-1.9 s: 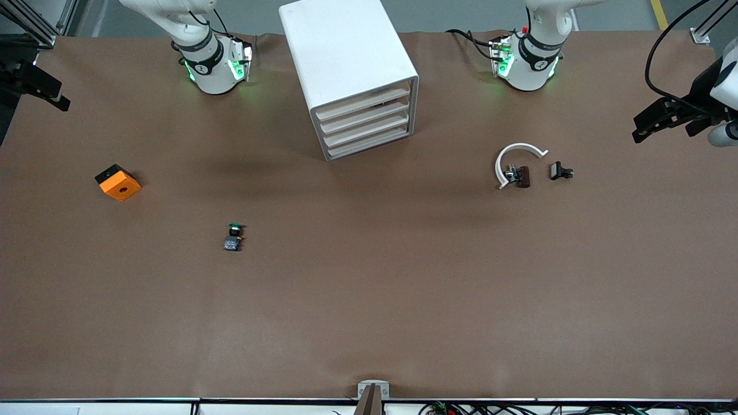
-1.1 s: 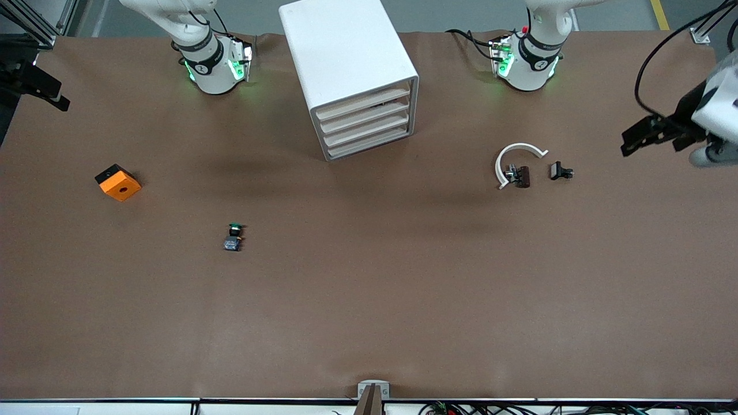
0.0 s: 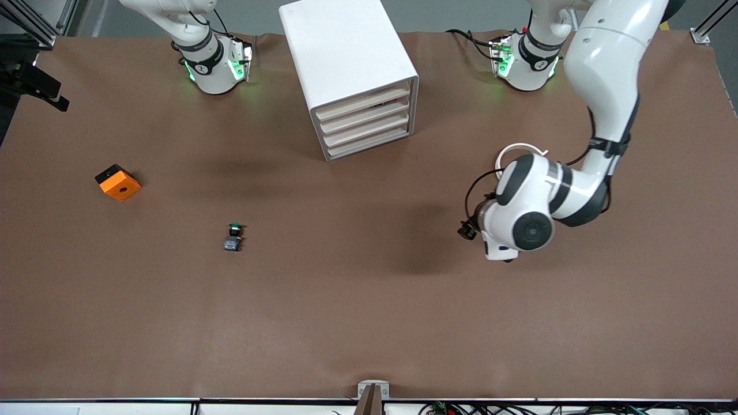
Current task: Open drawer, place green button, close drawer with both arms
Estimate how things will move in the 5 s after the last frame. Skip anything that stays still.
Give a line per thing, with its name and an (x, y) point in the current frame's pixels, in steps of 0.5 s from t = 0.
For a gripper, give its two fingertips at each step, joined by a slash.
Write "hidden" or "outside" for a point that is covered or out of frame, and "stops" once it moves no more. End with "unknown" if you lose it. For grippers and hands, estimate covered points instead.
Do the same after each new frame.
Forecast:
white drawer: (356, 96) (356, 96) (356, 96) (356, 96) (356, 96) (356, 96) (356, 96) (357, 97) (360, 106) (367, 123) (373, 140)
robot's left gripper: (466, 223)/(487, 198) (422, 202)/(434, 174) (410, 187)/(414, 159) (391, 172)/(391, 147) (380, 159)/(376, 137) (375, 148)/(372, 128) (372, 131)/(370, 116) (370, 122)/(370, 120) (375, 132)/(375, 130) (384, 149)/(384, 148) (398, 171)/(397, 169)
robot's right gripper: (17, 104)/(66, 107) (17, 104)/(65, 107) (16, 104)/(65, 107) (15, 104)/(65, 107) (16, 104)/(65, 107) (16, 104)/(65, 107) (16, 104)/(65, 107) (15, 104)/(64, 107) (14, 107)/(63, 111) (38, 140)/(82, 143) (52, 158)/(94, 161)

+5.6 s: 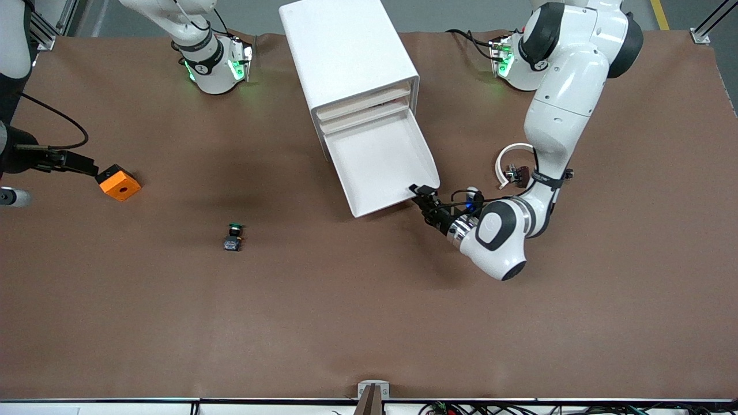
green button: (233, 237) (233, 237) (233, 237) (233, 237) (233, 237) (233, 237) (246, 231) (284, 213) (322, 194) (362, 171) (382, 166)
robot's left gripper: (412, 195)/(410, 186) (419, 213)/(415, 190) (431, 215)/(437, 182) (482, 222)/(500, 189) (521, 212)/(557, 194) (595, 194)/(638, 182) (620, 179)/(664, 167) (628, 160)/(674, 150) (628, 156)/(674, 147) (619, 155)/(666, 146) (614, 155)/(661, 147)
robot's right gripper: (52, 168)/(95, 171) (107, 204)/(144, 208) (168, 219)/(200, 225) (199, 239)/(227, 245) (208, 242)/(236, 248) (223, 242)/(241, 246) (227, 241)/(239, 245) (231, 231)/(244, 237) (294, 205)/(306, 215) (355, 165)/(364, 176) (375, 163)/(382, 175)

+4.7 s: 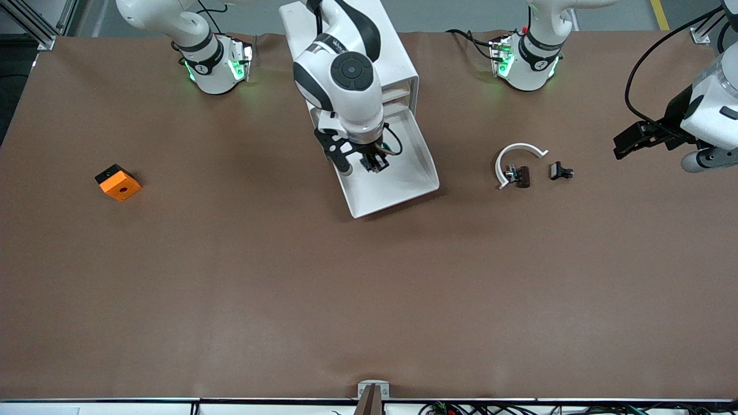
green button: (376, 159) (386, 170) (397, 169) (404, 172) (409, 175) (409, 176) (409, 176) (409, 176) (409, 176) (409, 176) (404, 165)
robot's left gripper: (618, 155)/(665, 146) (613, 155)/(659, 147) (612, 155)/(658, 147) (605, 155)/(651, 147) (599, 160)/(644, 153) (592, 167)/(637, 161) (535, 212)/(576, 211) (457, 228)/(492, 225) (422, 233)/(453, 228) (400, 217)/(430, 212) (390, 200)/(420, 195)
robot's right gripper: (367, 157)/(375, 168) (377, 167)/(383, 179) (391, 165)/(395, 177) (396, 168)/(400, 180) (402, 173)/(406, 184) (397, 169)/(405, 194) (383, 170)/(404, 192) (362, 184)/(392, 197) (331, 209)/(363, 205) (292, 238)/(325, 227) (243, 256)/(279, 248)

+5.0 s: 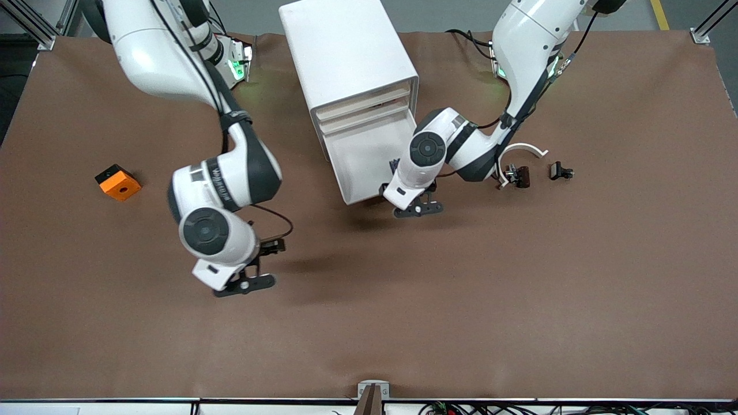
white drawer: (375, 148) (365, 120) (360, 105) (356, 96) stops
green button: (404, 164) (393, 137) hidden hidden hidden hidden hidden hidden hidden hidden hidden
robot's left gripper: (389, 197)/(418, 193) (376, 167)/(405, 163) (366, 150)/(394, 146) (361, 142)/(389, 136) (358, 143)/(385, 135) (404, 186)/(434, 172) (502, 235)/(535, 217) (585, 227)/(627, 213) (623, 197)/(672, 186) (624, 158)/(674, 150) (620, 130)/(669, 124)
robot's right gripper: (238, 257)/(274, 250) (174, 252)/(213, 251) (128, 215)/(172, 215) (77, 195)/(124, 196) (42, 183)/(92, 186) (23, 172)/(74, 177) (15, 160)/(68, 164) (31, 143)/(80, 145) (28, 139)/(76, 142) stops

